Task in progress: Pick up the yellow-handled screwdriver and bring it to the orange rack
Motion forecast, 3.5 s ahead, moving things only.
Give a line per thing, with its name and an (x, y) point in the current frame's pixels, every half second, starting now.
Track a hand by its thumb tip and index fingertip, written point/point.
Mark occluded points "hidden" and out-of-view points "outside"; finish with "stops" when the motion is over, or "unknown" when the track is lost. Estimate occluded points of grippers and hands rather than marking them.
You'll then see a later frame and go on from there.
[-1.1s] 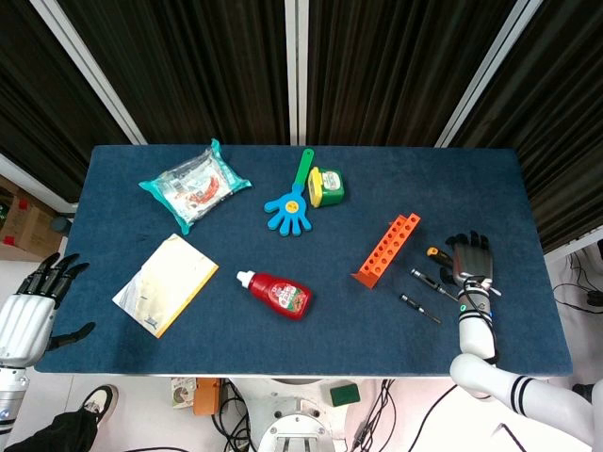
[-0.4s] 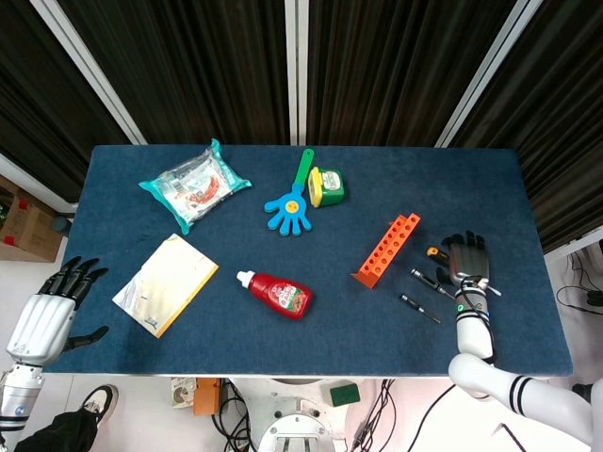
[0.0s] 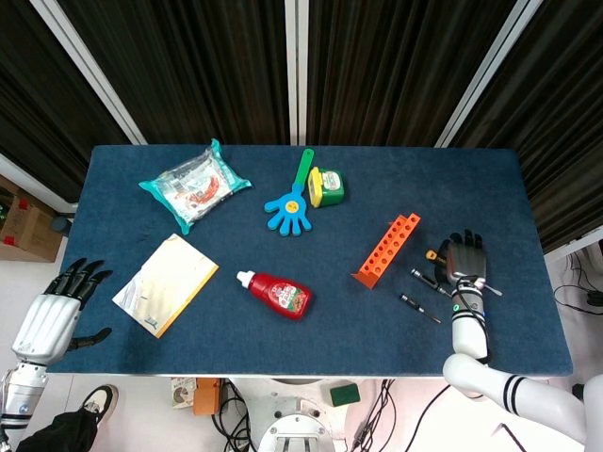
yellow-handled screwdriver: (458, 269) (453, 263) (439, 238) (441, 225) (427, 227) (422, 232) (409, 241) (404, 236)
right robot hand: (437, 266)/(442, 247) (440, 257)/(443, 244) (445, 245)/(449, 225) (444, 233)/(448, 211) (431, 234)/(434, 213) (426, 238)/(430, 212) (416, 246)/(423, 207) (413, 259)/(435, 200)

